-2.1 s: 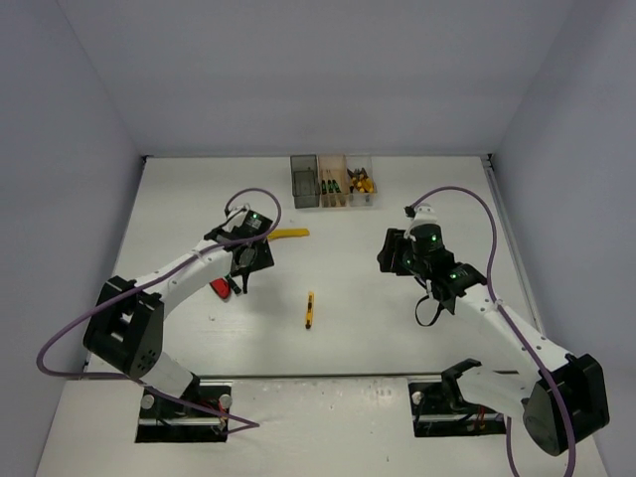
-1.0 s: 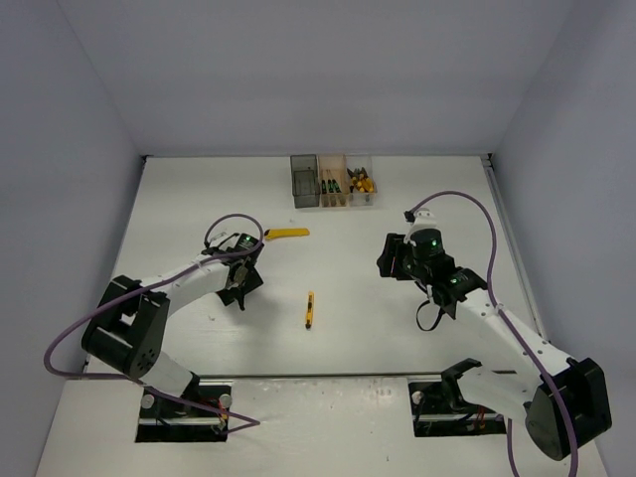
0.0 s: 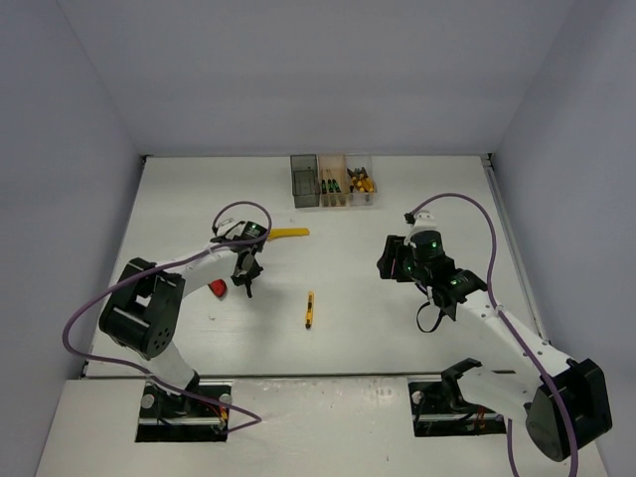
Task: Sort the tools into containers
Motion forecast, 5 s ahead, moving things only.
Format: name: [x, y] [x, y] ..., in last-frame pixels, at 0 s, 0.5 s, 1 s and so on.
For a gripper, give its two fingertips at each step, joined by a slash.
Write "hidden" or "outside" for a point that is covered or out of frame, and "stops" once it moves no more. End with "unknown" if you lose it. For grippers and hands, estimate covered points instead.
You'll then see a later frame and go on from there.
green and black screwdriver: hidden hidden [315, 238] [319, 234] [315, 232] [318, 218] [336, 160] hidden [327, 184] stops
robot's left gripper: [248, 278]/[250, 278] [289, 271]/[291, 271] [314, 262]/[316, 262] [317, 261]/[319, 261] [316, 259]/[317, 259] [271, 254]/[299, 251] [191, 250]/[223, 243] [180, 265]/[212, 259] [176, 264]/[208, 256] stops
robot's right gripper: [378, 264]/[393, 264] [363, 255]/[376, 255] [323, 243]/[335, 243] [309, 246]/[320, 246] [310, 249]/[311, 249] [317, 216]/[319, 216] [330, 166]/[332, 166] [326, 177]/[332, 176] [328, 178]/[343, 177] [299, 292]/[312, 290] [299, 316]/[311, 315]

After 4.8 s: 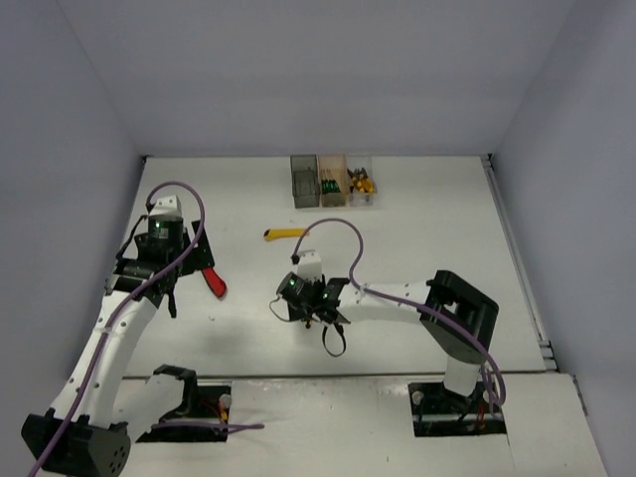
small yellow utility knife: [309, 310] hidden hidden hidden hidden [306, 188] stops
large yellow utility knife: [286, 234] [286, 234] [286, 234] [286, 234] [286, 234] [286, 234] [286, 234] [286, 234] [287, 235] [291, 215] [298, 179]
robot's left gripper: [173, 263]/[205, 255] [174, 264]/[206, 256] [174, 264]/[206, 256] [177, 265]/[209, 258] [186, 263]/[217, 259] [216, 251]/[246, 259] [281, 207]/[298, 228] [287, 225]/[298, 240] [282, 234]/[287, 241] [288, 236]/[290, 239] [298, 168]/[302, 167]
robot's right gripper: [296, 310]/[309, 308] [302, 314]/[311, 314] [301, 295]/[303, 294] [301, 178]/[303, 178] [306, 180]/[308, 180] [307, 178]/[319, 175] [366, 218]/[380, 216] [374, 254]/[390, 251] [375, 261]/[391, 258] stops

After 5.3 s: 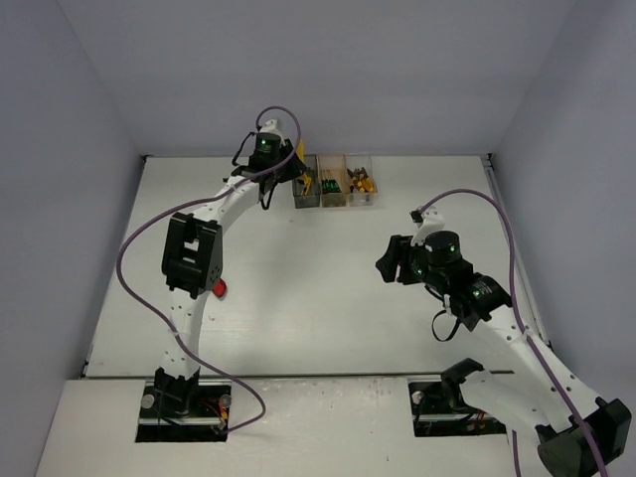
large yellow utility knife: [301, 163] [298, 175] [299, 182] stops
red utility knife: [211, 274] [211, 274] [211, 274] [211, 274] [211, 274] [219, 263] [274, 180] [295, 169] [303, 164] [306, 169] [309, 176]
robot's left gripper: [302, 169]/[306, 167] [296, 175]/[307, 170] [265, 187]/[284, 180] [191, 267]/[215, 253] [202, 283]/[222, 272] [215, 275]/[222, 271] [273, 183]/[280, 180] [300, 168]/[307, 167] [303, 164]/[310, 163] [303, 170]/[313, 168] [293, 164]/[310, 162]
robot's right gripper: [378, 264]/[394, 262] [378, 265]/[394, 263] [377, 265]/[394, 264] [375, 269]/[392, 267] [376, 271]/[393, 269] [375, 271]/[393, 269] [375, 272]/[393, 270] [374, 274]/[392, 272] [373, 276]/[391, 275] [373, 276]/[391, 274] [376, 268]/[395, 266]

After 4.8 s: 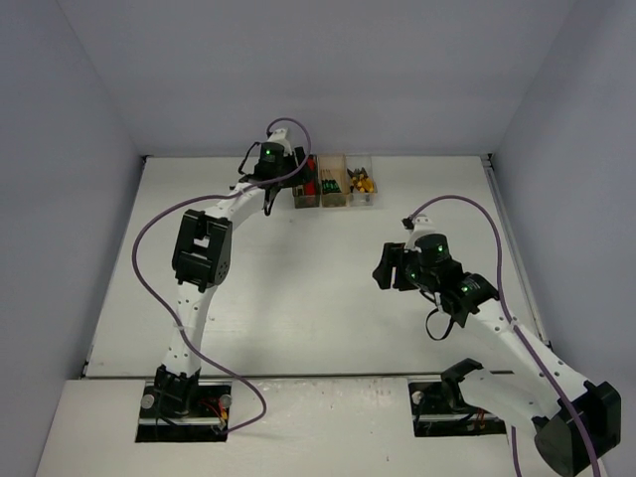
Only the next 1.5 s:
robot's left gripper: [300, 174]/[314, 172] [225, 141]/[254, 137] [136, 246]/[176, 239] [137, 274]/[176, 265]
robot's right gripper: [374, 274]/[392, 273] [384, 242]/[413, 239] [436, 232]/[477, 235] [452, 241]/[494, 247]

